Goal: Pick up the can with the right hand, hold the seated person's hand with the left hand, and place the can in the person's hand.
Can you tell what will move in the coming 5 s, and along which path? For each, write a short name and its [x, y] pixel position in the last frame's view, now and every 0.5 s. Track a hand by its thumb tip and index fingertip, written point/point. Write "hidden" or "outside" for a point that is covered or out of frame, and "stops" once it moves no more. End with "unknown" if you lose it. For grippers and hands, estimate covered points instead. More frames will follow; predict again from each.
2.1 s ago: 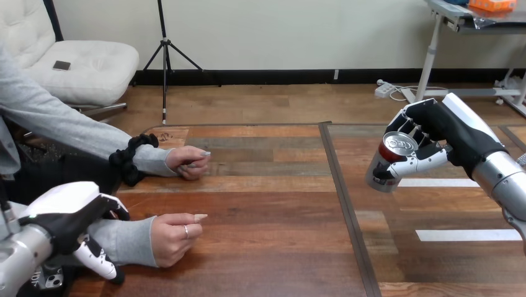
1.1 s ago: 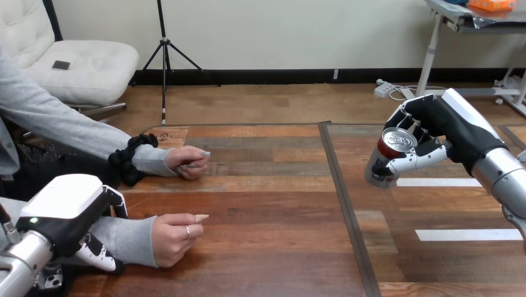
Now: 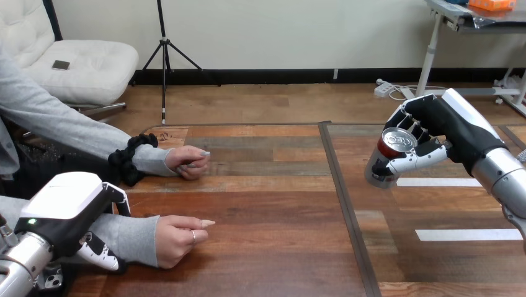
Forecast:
red and silver drink can: [390, 158] [390, 158] [390, 158] [390, 158] [390, 158] [390, 158] [390, 158] [385, 160] [376, 163] [361, 167] [351, 169]
left robot hand: [122, 267]/[128, 222] [122, 265]/[128, 220] [122, 257]/[127, 213] [121, 244]/[124, 198] [120, 231]/[122, 184] [119, 226]/[120, 179] [118, 225]/[119, 177] [125, 223]/[123, 173] [137, 220]/[131, 167] [146, 218]/[138, 167] [154, 222]/[147, 171]
right robot hand: [376, 171]/[385, 132] [376, 171]/[385, 132] [376, 171]/[385, 132] [376, 171]/[386, 132] [376, 171]/[386, 132] [376, 171]/[386, 132] [376, 171]/[385, 132] [371, 172]/[381, 134] [362, 177]/[371, 137] [347, 181]/[356, 140] [337, 183]/[345, 143]
human hand (with ring) on the right: [210, 223]/[206, 236] [211, 225]/[206, 237] [213, 220]/[206, 232] [212, 201]/[207, 214] [211, 182]/[207, 195] [210, 175]/[206, 188] [209, 171]/[205, 184] [208, 162]/[205, 176] [209, 155]/[206, 170] [215, 161]/[211, 175] [222, 167]/[218, 181]

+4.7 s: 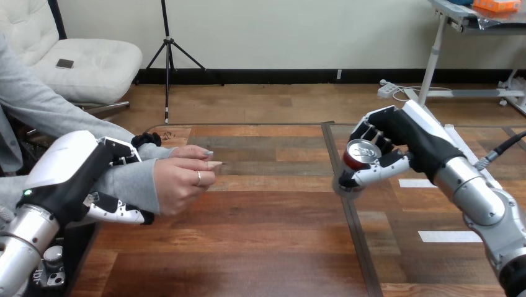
red and silver drink can: [356, 169] [348, 169] [348, 169] [346, 168] [341, 169] [335, 172] [328, 175] [318, 178] [306, 182] [293, 186] [284, 190]
left robot hand: [150, 219]/[141, 169] [157, 223]/[150, 173] [163, 227]/[155, 177] [163, 228]/[156, 178] [164, 229]/[157, 178] [166, 230]/[158, 179] [168, 230]/[160, 179] [172, 229]/[164, 178] [175, 230]/[168, 179] [178, 230]/[171, 178] [182, 230]/[175, 178]
right robot hand: [342, 183]/[350, 142] [334, 183]/[342, 144] [334, 183]/[341, 143] [332, 182]/[339, 142] [329, 183]/[335, 144] [323, 187]/[328, 146] [316, 190]/[321, 149] [306, 192]/[311, 152] [294, 197]/[299, 156] [282, 201]/[287, 160] [272, 205]/[275, 164]
human hand (with ring) on the right: [219, 164]/[214, 178] [224, 169]/[221, 183] [229, 171]/[242, 198] [228, 169]/[251, 198] [228, 169]/[255, 198] [229, 170]/[256, 197] [231, 170]/[257, 197] [235, 168]/[262, 200] [237, 169]/[268, 207] [240, 171]/[272, 212] [243, 172]/[276, 217]

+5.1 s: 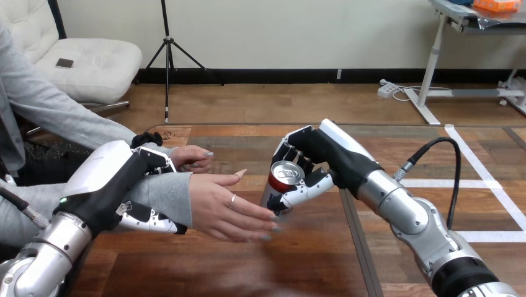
red and silver drink can: [282, 190] [273, 193] [265, 194] [255, 189] [250, 183] [248, 180] [246, 177] [245, 175] stops
right robot hand: [270, 206]/[273, 165] [262, 209]/[264, 167] [259, 209]/[254, 167] [249, 205]/[244, 163] [245, 200]/[238, 157] [243, 197]/[235, 154] [242, 195]/[233, 152] [241, 192]/[231, 150] [240, 195]/[230, 153] [237, 193]/[229, 152] [231, 190]/[219, 150]
human hand (with ring) on the right: [243, 172]/[276, 217] [243, 177]/[276, 224] [245, 182]/[281, 231] [243, 181]/[282, 229] [239, 178]/[281, 224] [236, 176]/[279, 221] [235, 174]/[276, 221] [234, 172]/[273, 220] [233, 174]/[273, 224] [233, 175]/[272, 222] [231, 175]/[271, 219]

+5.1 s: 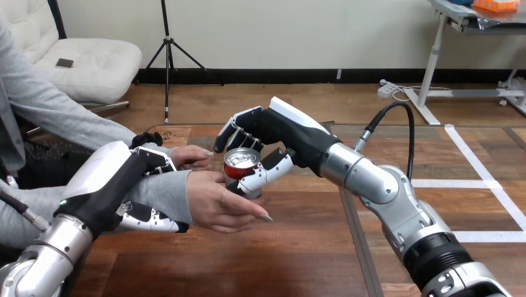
red and silver drink can: [242, 175] [245, 169] [248, 170] [251, 175] [250, 176] [250, 177] [249, 181] [248, 189] [247, 198] [246, 207] [241, 212]
left robot hand: [186, 227]/[176, 176] [187, 224]/[177, 173] [189, 224]/[179, 172] [189, 227]/[181, 176] [189, 228]/[181, 176] [190, 229]/[181, 176] [192, 232]/[184, 178] [196, 241]/[192, 183] [200, 250]/[200, 187] [205, 251]/[199, 172] [200, 260]/[192, 171]
right robot hand: [230, 189]/[217, 149] [226, 178]/[215, 138] [224, 158]/[213, 126] [233, 140]/[213, 120] [245, 135]/[220, 118] [258, 129]/[227, 116] [272, 127]/[236, 115] [287, 130]/[250, 117] [302, 134]/[263, 119] [310, 130]/[270, 117] [311, 127]/[270, 114]
human hand (with ring) on the right: [231, 176]/[270, 218] [231, 171]/[265, 212] [232, 171]/[266, 216] [236, 176]/[270, 218] [235, 176]/[270, 207] [235, 176]/[271, 197] [235, 180]/[270, 194] [234, 188]/[269, 203] [233, 196]/[267, 212] [232, 203]/[264, 221] [228, 204]/[259, 225]

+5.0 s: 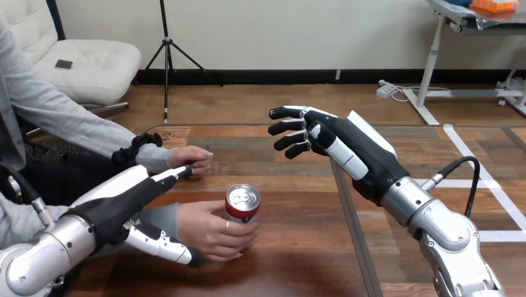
red and silver drink can: [241, 212] [238, 214] [235, 215] stops
left robot hand: [200, 260]/[192, 171] [210, 252]/[194, 168] [209, 217]/[197, 150] [209, 182]/[199, 132] [188, 177]/[187, 137] [162, 180]/[171, 147] [148, 182]/[164, 153] [153, 181]/[171, 152] [158, 180]/[178, 150] [160, 179]/[181, 149] [155, 175]/[178, 145]
right robot hand: [311, 127]/[270, 114] [311, 128]/[271, 116] [314, 127]/[275, 117] [317, 126]/[279, 119] [337, 142]/[290, 128] [361, 162]/[304, 139] [378, 174]/[315, 146] [384, 175]/[321, 147] [391, 176]/[327, 147] stops
human hand (with ring) on the right: [228, 204]/[259, 225] [224, 207]/[254, 228] [220, 208]/[252, 228] [216, 210]/[250, 227] stops

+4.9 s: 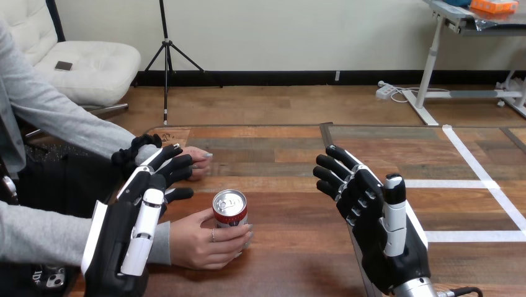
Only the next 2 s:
left robot hand: [158, 177]/[180, 148] [144, 168]/[171, 136] [136, 165]/[164, 128] [146, 172]/[160, 126] [150, 182]/[158, 129]

